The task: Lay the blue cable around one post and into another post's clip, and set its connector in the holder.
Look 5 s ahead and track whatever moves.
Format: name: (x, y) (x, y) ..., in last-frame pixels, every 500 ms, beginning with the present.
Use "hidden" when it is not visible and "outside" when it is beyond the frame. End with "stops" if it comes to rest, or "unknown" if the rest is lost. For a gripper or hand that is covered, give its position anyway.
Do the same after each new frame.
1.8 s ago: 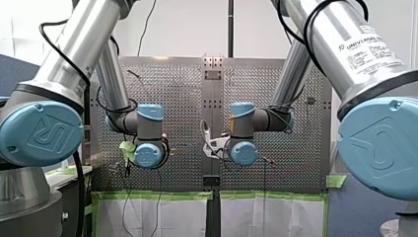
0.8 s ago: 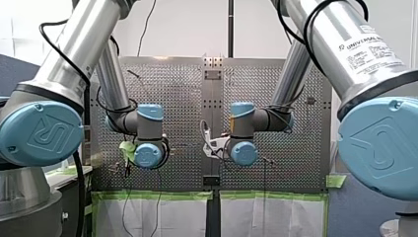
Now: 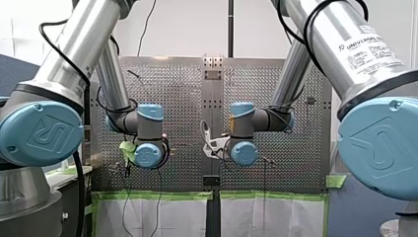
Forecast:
thin blue cable: (161, 170) (161, 170) (161, 170) (160, 168) (159, 165) (162, 151) (165, 138) (167, 126) (160, 123) (157, 121) (147, 118)
robot's left gripper: (164, 144) (165, 144) (165, 143) (168, 136) (168, 132) (168, 113) (168, 88) (164, 76) (158, 73) (151, 71) (146, 69)
robot's right gripper: (227, 141) (227, 141) (225, 141) (222, 148) (219, 136) (220, 109) (224, 80) (224, 53) (217, 55) (204, 62) (197, 56)

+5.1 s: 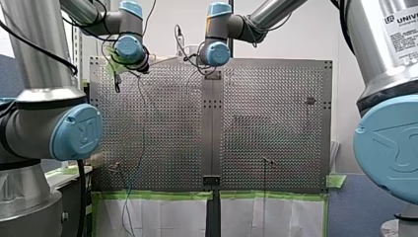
thin blue cable: (145, 118) (138, 114) (121, 113) (114, 110) (108, 107) (103, 103) (102, 100) (105, 103) (108, 107) (113, 112) (120, 118)
robot's left gripper: (144, 67) (137, 57) (130, 60) (119, 58) (109, 61) (97, 66) (93, 61) (110, 59) (114, 63) (119, 73) (123, 76)
robot's right gripper: (196, 56) (195, 57) (194, 49) (190, 52) (185, 52) (184, 47) (185, 47) (190, 49) (192, 59) (191, 65) (196, 73)

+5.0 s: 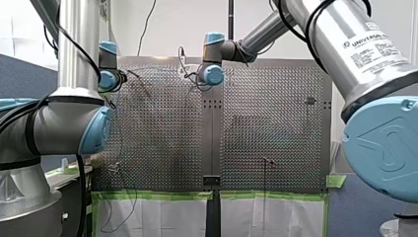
thin blue cable: (120, 118) (114, 114) (116, 109) (120, 100) (128, 88) (144, 81) (163, 100) (170, 113) (178, 110) (185, 107) (197, 113)
robot's right gripper: (196, 73) (202, 90) (212, 100) (230, 110) (245, 132) (265, 161) (282, 178) (296, 184) (305, 174) (317, 170) (331, 183)

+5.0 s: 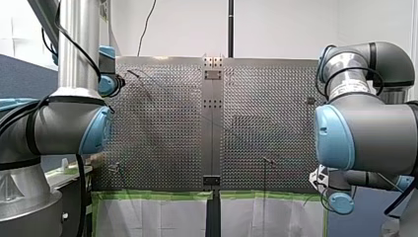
thin blue cable: (197, 113) (206, 118) (203, 125) (200, 133) (195, 141) (191, 147) (191, 147) (192, 148) (191, 149) stops
robot's right gripper: (331, 183) (353, 193) (364, 194) (347, 189) (321, 181) (299, 177) (308, 183) (314, 188) (310, 187) stops

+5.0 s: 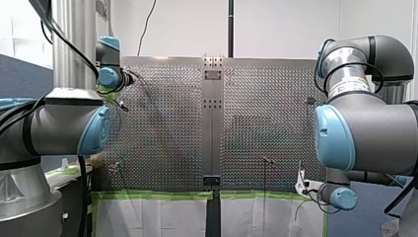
robot's left gripper: (129, 79) (131, 79) (130, 79) (120, 78) (117, 62) (117, 50) (115, 37) (113, 47) (114, 53) (115, 54) (121, 54)

